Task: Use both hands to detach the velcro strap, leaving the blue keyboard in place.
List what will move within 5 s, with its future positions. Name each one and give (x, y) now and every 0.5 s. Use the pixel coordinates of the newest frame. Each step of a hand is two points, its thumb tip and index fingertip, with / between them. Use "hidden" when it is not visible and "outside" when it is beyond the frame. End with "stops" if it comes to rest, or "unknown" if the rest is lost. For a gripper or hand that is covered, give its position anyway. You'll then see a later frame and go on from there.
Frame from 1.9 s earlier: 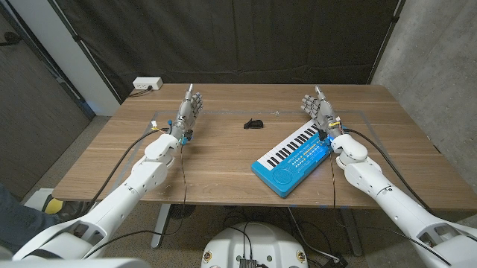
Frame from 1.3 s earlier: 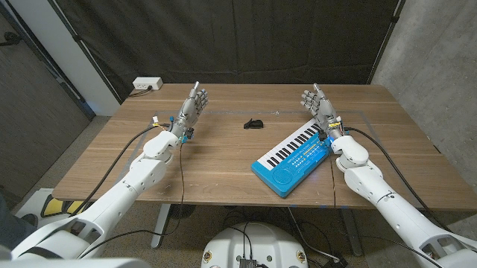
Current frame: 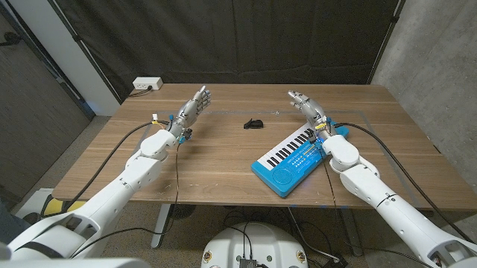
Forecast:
left robot hand: (205, 86)/(209, 92) (203, 91)/(208, 94) (201, 92)/(206, 95) (199, 90)/(205, 92) (198, 88)/(203, 89) (196, 86)/(202, 87) (194, 85)/(199, 86) (193, 85)/(198, 87) stops
right robot hand: (289, 93)/(290, 92) (277, 100)/(280, 95) (267, 106)/(273, 99) (262, 110)/(269, 102) (258, 114)/(265, 104) (254, 118)/(261, 108) (250, 122)/(257, 113) (251, 124)/(259, 115) (252, 124)/(260, 117) stops

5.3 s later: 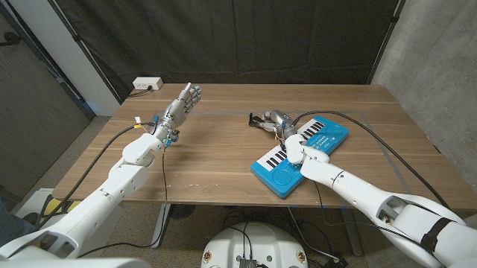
black velcro strap: (256, 121) (254, 117) (252, 111) (258, 113) (261, 114) (260, 110) (260, 102) (261, 91) (262, 87) stops
left robot hand: (189, 83)/(198, 87) (189, 84)/(198, 88) (190, 83)/(198, 86) (199, 83)/(203, 85) (207, 84)/(208, 83) (215, 88)/(212, 79) (220, 92)/(218, 76) (224, 93)/(223, 74) (227, 93)/(227, 73) (230, 90)/(231, 70) (230, 87)/(233, 65)
right robot hand: (256, 124)/(262, 120) (253, 119)/(260, 116) (251, 112)/(259, 109) (258, 111)/(260, 108) (262, 110)/(261, 106) (262, 105)/(261, 101) (262, 96)/(263, 92) (263, 85)/(263, 82) (264, 80)/(265, 77) stops

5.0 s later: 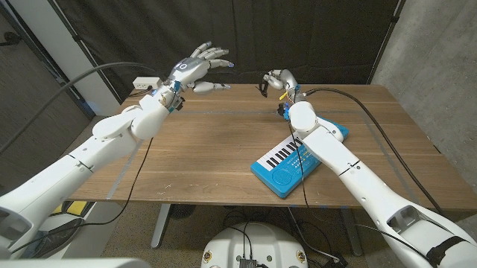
black velcro strap: (263, 87) (259, 86) (262, 84) (264, 82) (266, 80) (266, 78) (267, 76) (268, 76) (269, 77) (272, 78) (275, 79)
left robot hand: (230, 87)/(233, 65) (233, 86)/(238, 65) (237, 86)/(244, 69) (241, 86)/(248, 71) (244, 86)/(252, 73) (247, 85)/(253, 72) (250, 85)/(255, 72) (253, 86)/(259, 73) (257, 87)/(263, 75) (262, 88)/(267, 77) (267, 89)/(271, 79)
right robot hand: (265, 77)/(267, 75) (260, 76)/(263, 75) (262, 76)/(262, 78) (265, 74)/(263, 77) (267, 73)/(263, 75) (268, 70)/(262, 73) (270, 69)/(261, 72) (271, 68)/(261, 72) (272, 68)/(262, 72) (276, 69)/(265, 73) (278, 70)/(268, 74)

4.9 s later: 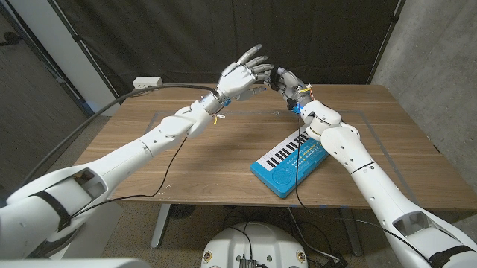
black velcro strap: (274, 79) (277, 79) (278, 80) (281, 79) (282, 79) (281, 78) (281, 76) (284, 72) (287, 67) stops
left robot hand: (266, 89)/(270, 78) (269, 88)/(274, 80) (272, 87)/(276, 80) (274, 86)/(277, 81) (275, 85)/(278, 84) (271, 82)/(277, 81) (271, 81)/(276, 77) (272, 83)/(276, 76) (271, 87)/(276, 74) (268, 86)/(274, 73) (268, 89)/(272, 73)
right robot hand: (278, 70)/(267, 74) (280, 69)/(270, 73) (281, 70)/(272, 73) (283, 70)/(274, 73) (284, 69)/(275, 71) (284, 68)/(275, 69) (286, 66)/(277, 66) (288, 63)/(280, 61) (292, 58)/(283, 55) stops

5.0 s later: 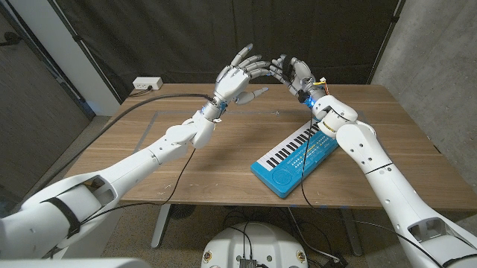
black velcro strap: (287, 68) (284, 69) (282, 70) (282, 72) (281, 74) (280, 75) (282, 74) (283, 75) stops
left robot hand: (268, 89)/(272, 73) (272, 86)/(274, 72) (273, 86)/(277, 73) (272, 87)/(279, 75) (270, 86)/(279, 73) (269, 85)/(278, 71) (271, 85)/(277, 73) (272, 85)/(278, 75) (275, 85)/(280, 75) stops
right robot hand: (293, 60)/(283, 56) (290, 59)/(279, 56) (289, 60)/(277, 57) (287, 61)/(276, 59) (286, 63)/(275, 62) (286, 65)/(274, 63) (287, 65)/(276, 63) (289, 65)/(277, 62) stops

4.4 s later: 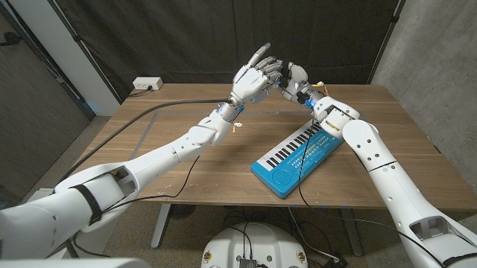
left robot hand: (277, 84)/(281, 75) (277, 84)/(282, 75) (278, 84)/(282, 76) (279, 84)/(283, 76) (281, 83)/(284, 77) (281, 82)/(284, 78) (279, 82)/(282, 77) (279, 83)/(282, 79) (279, 86)/(281, 81) (276, 92)/(282, 83) (277, 94)/(283, 83)
right robot hand: (291, 63)/(279, 61) (291, 63)/(279, 61) (292, 63)/(280, 61) (292, 63)/(280, 60) (292, 64)/(280, 61) (293, 65)/(281, 62) (293, 65)/(281, 62) (293, 66)/(282, 63) (293, 65)/(279, 61) (297, 60)/(283, 55) (298, 58)/(284, 53)

